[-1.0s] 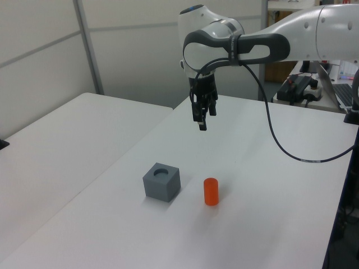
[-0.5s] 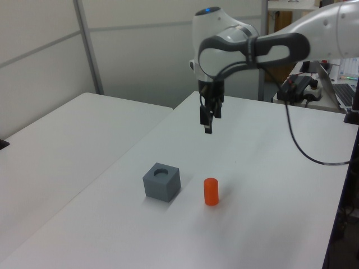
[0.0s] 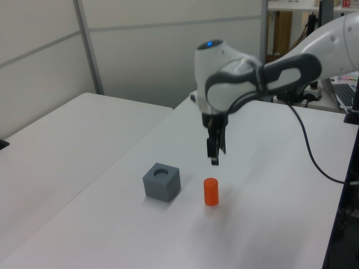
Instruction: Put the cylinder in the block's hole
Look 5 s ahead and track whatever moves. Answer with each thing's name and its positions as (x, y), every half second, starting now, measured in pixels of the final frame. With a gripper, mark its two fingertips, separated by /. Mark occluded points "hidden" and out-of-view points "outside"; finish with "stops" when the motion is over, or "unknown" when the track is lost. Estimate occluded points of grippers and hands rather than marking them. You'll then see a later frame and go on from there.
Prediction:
orange cylinder: (211, 192) (211, 192) (207, 188) (189, 167) (170, 152) (163, 158) (164, 163) (160, 166) stops
gripper: (221, 147)/(216, 163) (213, 176)/(209, 194) (210, 182)/(209, 192) (189, 154)/(186, 162) (171, 141)/(166, 148) (166, 147)/(162, 154) (168, 153)/(163, 161) (169, 152)/(162, 162) (191, 134)/(184, 148) (208, 126)/(201, 139) (209, 126)/(200, 139)

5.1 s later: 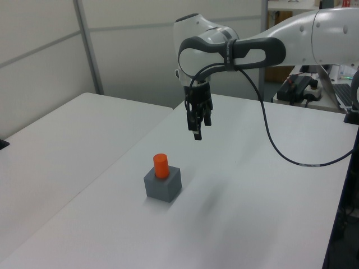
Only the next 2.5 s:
gripper: (208, 126)/(199, 139) (207, 132)/(198, 145) (210, 135)/(201, 149) stops

